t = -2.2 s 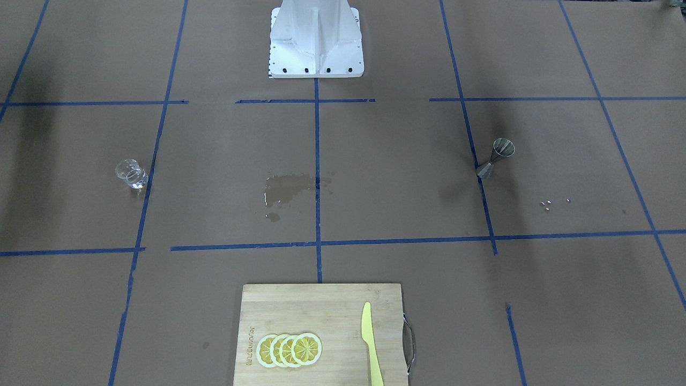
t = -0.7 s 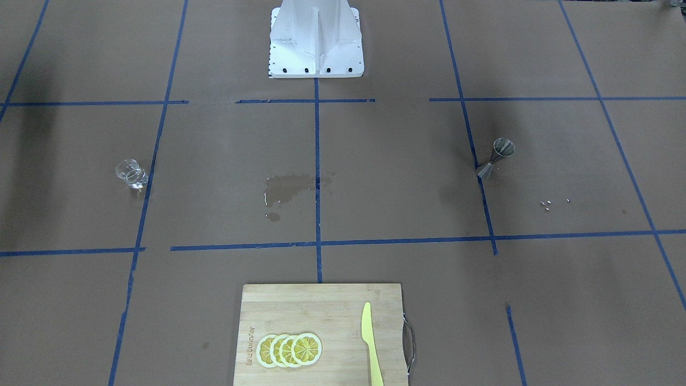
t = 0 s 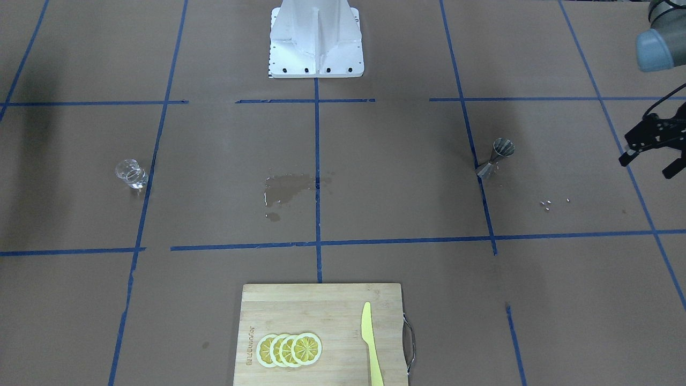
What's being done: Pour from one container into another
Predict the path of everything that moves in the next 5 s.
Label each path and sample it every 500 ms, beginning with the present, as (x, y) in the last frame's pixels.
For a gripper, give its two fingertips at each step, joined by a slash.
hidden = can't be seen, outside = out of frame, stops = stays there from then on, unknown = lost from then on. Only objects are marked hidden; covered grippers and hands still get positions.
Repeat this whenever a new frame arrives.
robot's left gripper: (666, 176)/(625, 164) (610, 180)/(567, 171) (585, 166)/(542, 159) (553, 151)/(512, 147) (535, 143)/(497, 141) (532, 145)/(495, 144) (523, 150)/(487, 149) (514, 159)/(480, 159) (508, 165)/(480, 165) (504, 167)/(484, 167) (503, 167)/(485, 167)

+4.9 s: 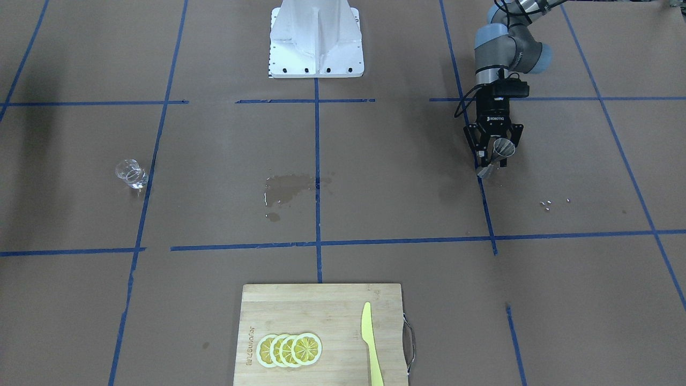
steel jigger: (495, 158) (495, 158) (495, 158) (483, 156) (466, 154) (449, 151) stops
robot's left gripper: (503, 167)/(485, 167) (501, 168)/(487, 168) (498, 168)/(490, 168) (495, 165)/(487, 165) (471, 163)/(463, 162) (451, 162)/(442, 161) (450, 163)/(442, 161) stops
robot's right gripper: outside outside outside outside outside (56, 139)/(18, 155) (97, 131)/(58, 143) (104, 138)/(64, 144) (133, 133)/(92, 135) (149, 143)/(110, 143) (159, 151)/(121, 150)

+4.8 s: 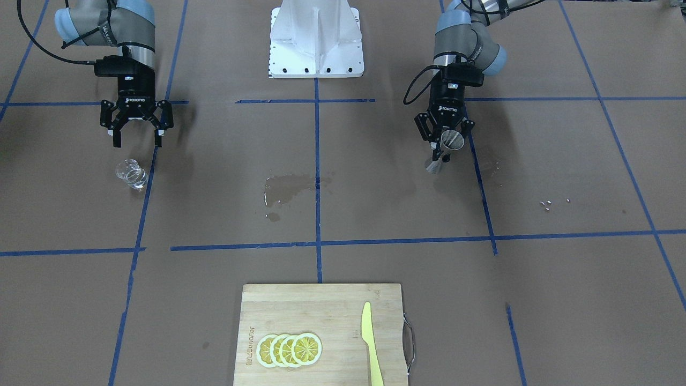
steel jigger: (445, 151) (444, 151) (444, 151) (444, 151) (444, 151) (444, 151) (444, 151) (428, 149) (403, 144) (377, 140) (352, 140)
clear glass measuring cup: (132, 174) (132, 174) (132, 174) (132, 174) (132, 175) (132, 175) (133, 176) (145, 170) (165, 160) (184, 150) (214, 133)
robot's left gripper: (445, 162)/(437, 161) (445, 162)/(436, 161) (445, 162)/(436, 161) (445, 162)/(436, 161) (445, 162)/(436, 161) (445, 162)/(437, 161) (446, 162)/(437, 161) (441, 161)/(432, 160) (409, 157)/(400, 155) (378, 152)/(370, 150) (359, 154)/(350, 152)
robot's right gripper: (156, 149)/(119, 149) (155, 158)/(117, 156) (158, 175)/(120, 172) (153, 179)/(117, 176) (150, 181)/(116, 178) (146, 183)/(120, 181) (145, 184)/(124, 182) (152, 182)/(131, 181) (177, 176)/(154, 176) (199, 165)/(175, 166) (228, 151)/(203, 153)

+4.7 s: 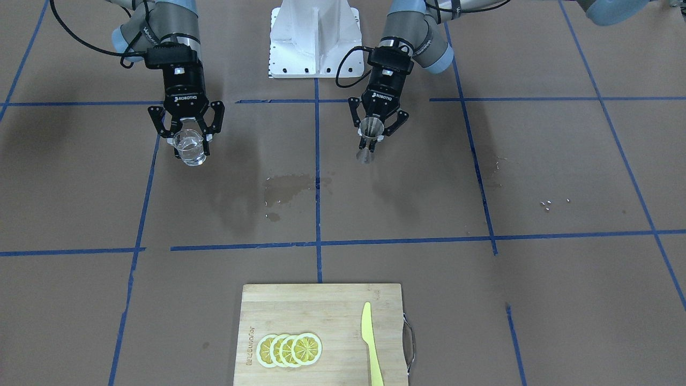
steel jigger: (369, 138) (345, 140) (326, 142) (320, 144) (315, 146) (310, 145) (305, 144) stops
clear glass measuring cup: (190, 147) (225, 127) (254, 113) (261, 115) (268, 116) (272, 117) (272, 117) (273, 114) stops
robot's left gripper: (371, 152)/(362, 149) (351, 154)/(342, 152) (328, 154)/(320, 151) (321, 156)/(313, 153) (317, 158)/(309, 155) (313, 157)/(304, 154) (309, 156)/(301, 153) stops
robot's right gripper: (205, 160)/(181, 163) (240, 144)/(215, 146) (272, 128)/(247, 132) (281, 131)/(255, 132) (282, 136)/(257, 136) (280, 140)/(256, 137) (281, 139)/(257, 136) (280, 133)/(257, 130) stops

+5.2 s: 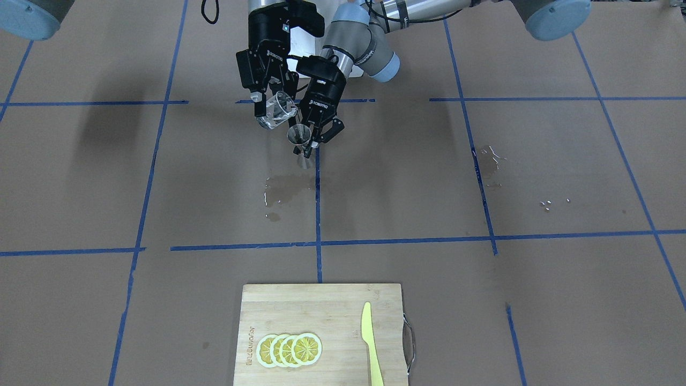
steel jigger: (302, 145) (302, 145) (302, 145) (302, 145) (302, 145) (303, 145) (306, 144) (318, 142) (331, 140) (380, 138) (434, 137)
clear glass measuring cup: (277, 110) (276, 111) (276, 111) (275, 112) (275, 112) (275, 112) (274, 112) (268, 112) (262, 113) (240, 121) (215, 132)
robot's left gripper: (305, 157)/(297, 154) (305, 157)/(297, 154) (306, 157)/(297, 154) (306, 157)/(297, 154) (305, 157)/(297, 154) (306, 157)/(297, 154) (307, 157)/(299, 154) (308, 156)/(300, 153) (332, 153)/(323, 150) (388, 152)/(380, 149) (466, 148)/(457, 146)
robot's right gripper: (279, 130)/(262, 126) (278, 130)/(263, 126) (277, 131)/(263, 126) (276, 131)/(264, 126) (274, 131)/(264, 126) (274, 132)/(264, 127) (276, 131)/(264, 126) (282, 129)/(262, 125) (278, 131)/(252, 131) (243, 144)/(216, 145) (213, 154)/(186, 155)

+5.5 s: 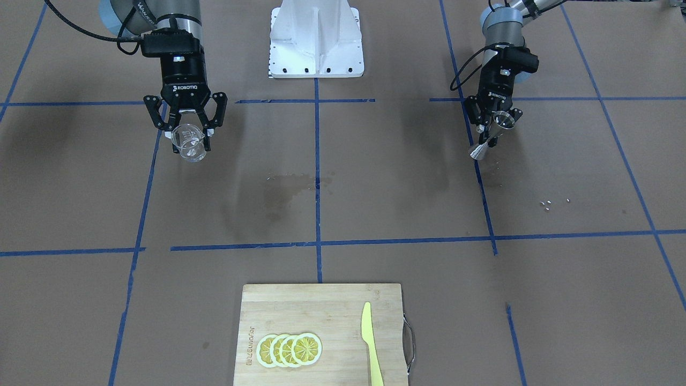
steel jigger: (492, 135) (497, 140) (501, 146) (503, 148) (502, 147) (501, 146) (504, 146) stops
robot's left gripper: (491, 146)/(483, 144) (496, 153)/(488, 151) (501, 156)/(493, 154) (504, 157)/(496, 155) (502, 156)/(494, 155) (499, 155)/(491, 154) (508, 154)/(499, 152) (516, 148)/(485, 141) (515, 147)/(481, 138) (517, 147)/(484, 137) (526, 137)/(493, 126)

